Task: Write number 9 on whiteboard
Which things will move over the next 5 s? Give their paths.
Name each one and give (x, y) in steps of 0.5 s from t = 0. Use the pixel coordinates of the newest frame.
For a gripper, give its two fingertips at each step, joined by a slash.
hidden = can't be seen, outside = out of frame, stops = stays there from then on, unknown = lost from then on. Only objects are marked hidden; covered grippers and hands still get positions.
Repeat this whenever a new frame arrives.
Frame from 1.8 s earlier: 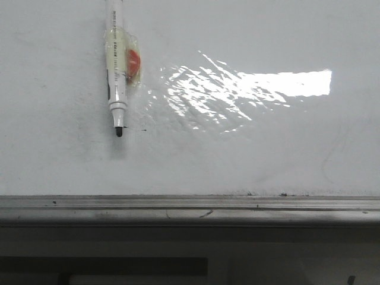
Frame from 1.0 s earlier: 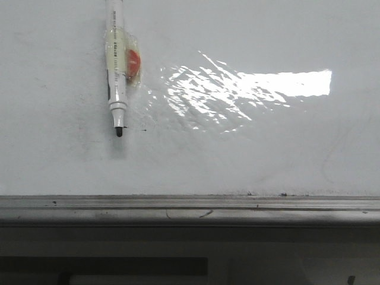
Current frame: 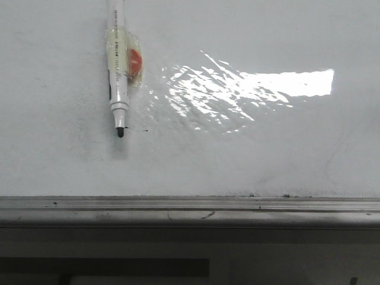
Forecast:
white marker with taped red magnet: (119, 63) (119, 63) (119, 63) (114, 54) (90, 64) (84, 74) (83, 84) (123, 70) (226, 20) (274, 0) (268, 12)
left gripper: outside (17, 73)/(0, 98) (109, 87)/(74, 107) (122, 97)/(103, 102) (65, 156)/(64, 125) (47, 170)/(52, 128) (43, 168)/(51, 124) (40, 167)/(50, 122) outside outside outside
right gripper: outside outside outside outside (312, 0)/(324, 4) (222, 15)/(239, 19) (109, 35)/(132, 39) (42, 46)/(68, 50) outside outside (248, 6)/(261, 1)

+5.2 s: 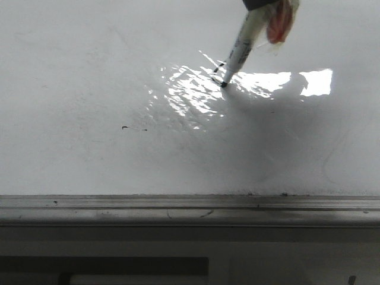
white marker with taped red magnet: (261, 21) (286, 0) (304, 17) (254, 8) (205, 0) (160, 12) (147, 37) (138, 48) (119, 56) (105, 63) (114, 65)
left gripper: outside outside outside outside (7, 56)/(28, 28) (165, 52)/(151, 58) (151, 90)/(141, 83) (147, 90)/(136, 85) (131, 87)/(121, 86) (121, 83)/(110, 87) (130, 82)/(118, 87)
right gripper: (248, 6)/(261, 1) outside (292, 3)/(306, 0) outside outside outside outside outside outside outside outside

